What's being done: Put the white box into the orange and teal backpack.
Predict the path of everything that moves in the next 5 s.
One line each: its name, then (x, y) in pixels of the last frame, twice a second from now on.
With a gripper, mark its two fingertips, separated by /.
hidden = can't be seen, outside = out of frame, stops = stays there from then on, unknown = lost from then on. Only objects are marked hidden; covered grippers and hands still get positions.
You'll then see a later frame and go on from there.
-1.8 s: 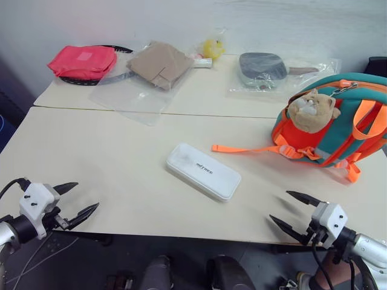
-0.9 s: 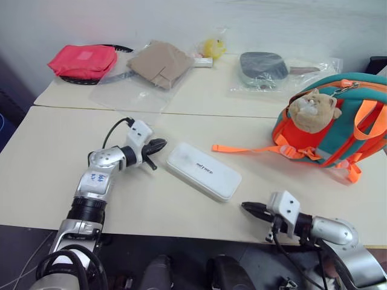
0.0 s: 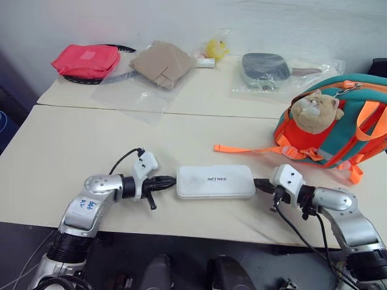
white box: (216, 182) (217, 182) (215, 181) (203, 179) (178, 172) (156, 157) (130, 133) (135, 125) (167, 131) (211, 136) hidden
orange and teal backpack: (337, 122) (337, 122) (337, 122) (337, 122) (337, 122) (335, 119) (290, 127) (263, 136) (265, 141) (268, 146) (268, 149)
beige plush cat keychain: (313, 112) (313, 112) (313, 112) (313, 112) (313, 112) (301, 101) (239, 106) (208, 124) (216, 139) (220, 151) (216, 158)
left gripper: (177, 179)/(177, 181) (178, 181)/(181, 179) (185, 182)/(190, 177) (182, 182)/(189, 177) (157, 182)/(162, 177) (137, 172)/(141, 167) (118, 150)/(119, 144) (123, 140)/(124, 137) (150, 143)/(152, 143) (189, 141)/(193, 145) (220, 125)/(218, 146)
right gripper: (253, 179)/(253, 182) (254, 177)/(254, 180) (251, 176)/(251, 179) (273, 179)/(266, 189) (337, 168)/(315, 184) (325, 139)/(309, 148) (250, 150)/(240, 155) (227, 167)/(218, 172) (240, 172)/(232, 178) (250, 178)/(244, 184) (247, 181)/(241, 187)

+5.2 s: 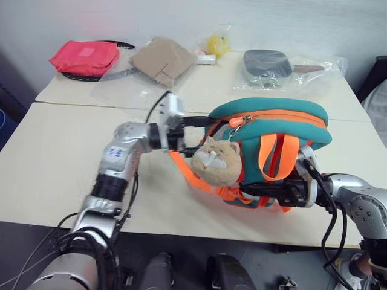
orange and teal backpack: (266, 150) (270, 146) (267, 146) (266, 146) (266, 146) (266, 144) (264, 137) (263, 130) (263, 126) (268, 130) (272, 134)
beige plush cat keychain: (216, 162) (220, 151) (221, 155) (223, 154) (225, 153) (222, 146) (206, 131) (189, 116) (182, 111) (188, 132) (194, 153)
left gripper: (215, 120)/(212, 150) (199, 128)/(201, 169) (226, 134)/(230, 156) (222, 135)/(227, 160) (219, 137)/(223, 163) (212, 135)/(219, 154) (197, 124)/(202, 138) (182, 112)/(186, 122) (166, 107)/(172, 117) (148, 130)/(156, 145) (130, 152)/(140, 174)
right gripper: (246, 182)/(239, 187) (246, 173)/(240, 178) (244, 173)/(239, 177) (244, 173)/(238, 177) (243, 173)/(238, 177) (244, 172)/(238, 176) (247, 163)/(241, 167) (250, 155)/(244, 158) (262, 149)/(255, 154) (281, 154)/(272, 166) (300, 159)/(289, 178)

